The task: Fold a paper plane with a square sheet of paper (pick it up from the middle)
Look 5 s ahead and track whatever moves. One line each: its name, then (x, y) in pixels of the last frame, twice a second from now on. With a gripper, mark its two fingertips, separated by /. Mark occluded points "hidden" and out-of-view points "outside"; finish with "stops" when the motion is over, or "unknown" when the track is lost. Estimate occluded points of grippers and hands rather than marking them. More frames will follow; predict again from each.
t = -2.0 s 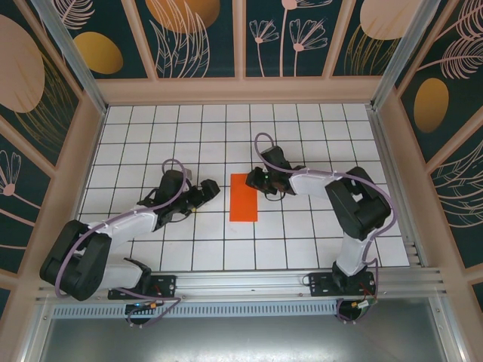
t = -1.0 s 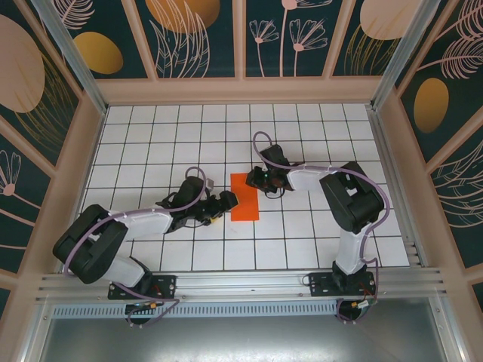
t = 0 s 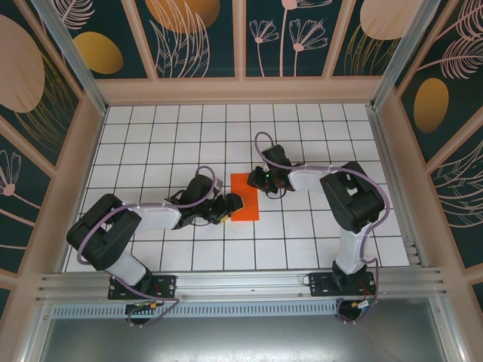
robot's left gripper: (232, 214)/(243, 206) (236, 211)/(243, 206) (236, 209)/(237, 208) (233, 209)/(233, 208) (236, 209)/(239, 207) (242, 205)/(245, 202) (244, 205)/(248, 201) (244, 205)/(245, 205) stops
robot's right gripper: (250, 183)/(255, 185) (249, 183)/(254, 185) (251, 182)/(255, 184) (250, 194)/(251, 195) (251, 202)/(251, 202) (251, 202)/(251, 202) (252, 195)/(256, 197) (257, 196)/(264, 201) (250, 199)/(255, 203) (249, 203)/(253, 206) (248, 203)/(249, 204)

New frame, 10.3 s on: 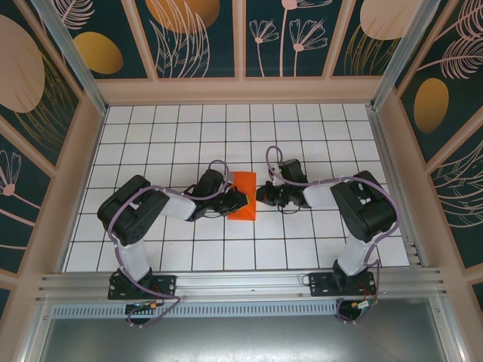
robot's left gripper: (248, 203)/(249, 202) (248, 203)/(249, 202) (250, 198)/(250, 198) (248, 203)/(249, 203) (248, 204)/(249, 203) (248, 204)/(248, 204) (248, 204)/(248, 204) (247, 204)/(248, 204) (247, 194)/(247, 194) (242, 198)/(243, 198) (229, 191)/(229, 191)

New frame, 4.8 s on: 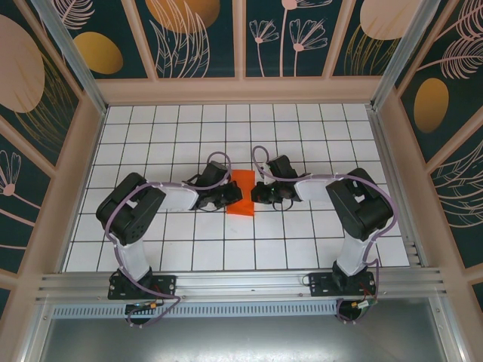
robot's left gripper: (240, 196)/(240, 196) (223, 185)/(223, 185) (236, 195)/(237, 195) stops
robot's right gripper: (253, 198)/(253, 198) (252, 198)/(253, 198) (252, 197)/(253, 197) (252, 193)/(253, 193) (244, 200)/(245, 200) (248, 208)/(248, 208) (249, 208)/(249, 208) (254, 214)/(255, 214) (253, 208)/(253, 208) (245, 205)/(246, 205) (246, 206)/(247, 206)

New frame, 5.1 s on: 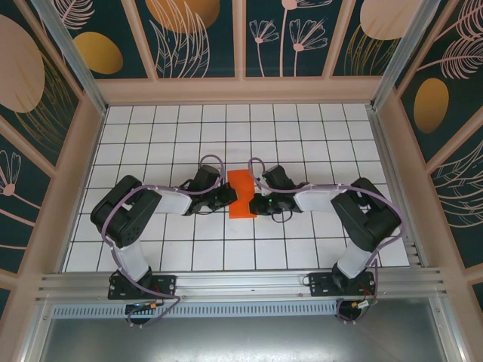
orange folded paper: (242, 194) (242, 194) (242, 194) (242, 194) (243, 193) (243, 192) (244, 192) (226, 177) (194, 160) (192, 168) (205, 174)
robot's left gripper: (235, 197)/(236, 197) (236, 197)/(236, 197) (228, 184)/(239, 179) (214, 192)/(232, 183) (225, 195)/(239, 186) (235, 196)/(244, 190) (242, 192)/(245, 191) (238, 184)/(238, 184) (202, 156)/(203, 156) (189, 177)/(189, 177) (209, 180)/(215, 182)
robot's right gripper: (251, 210)/(251, 210) (264, 208)/(264, 208) (253, 192)/(262, 195) (249, 192)/(257, 193) (254, 189)/(255, 189) (256, 188)/(256, 188) (256, 187)/(259, 188) (270, 166)/(283, 170) (280, 162)/(299, 170) (283, 165)/(303, 175) (289, 164)/(309, 175)

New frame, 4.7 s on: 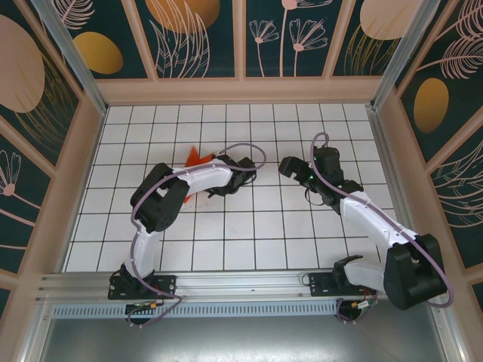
orange folded paper: (198, 173) (211, 175) (212, 179) (211, 179) (216, 185) (242, 194) (247, 195) (247, 195) (247, 195) (246, 195) (248, 198)
robot's left gripper: (199, 182)/(200, 182) (220, 177)/(236, 180) (194, 161)/(220, 157) (157, 183)/(182, 170) (158, 184)/(182, 172) (183, 182)/(203, 173) (226, 186)/(233, 184) (234, 186)/(240, 184) (236, 190)/(241, 188) (238, 190)/(242, 188) (238, 187)/(242, 185)
robot's right gripper: (284, 165)/(303, 174) (289, 165)/(309, 175) (257, 175)/(268, 179) (205, 178)/(211, 180) (208, 188)/(214, 188) (234, 197)/(247, 196) (263, 193)/(276, 200) (258, 208)/(268, 216) (255, 209)/(261, 215) (255, 209)/(258, 212) (260, 215)/(260, 215)

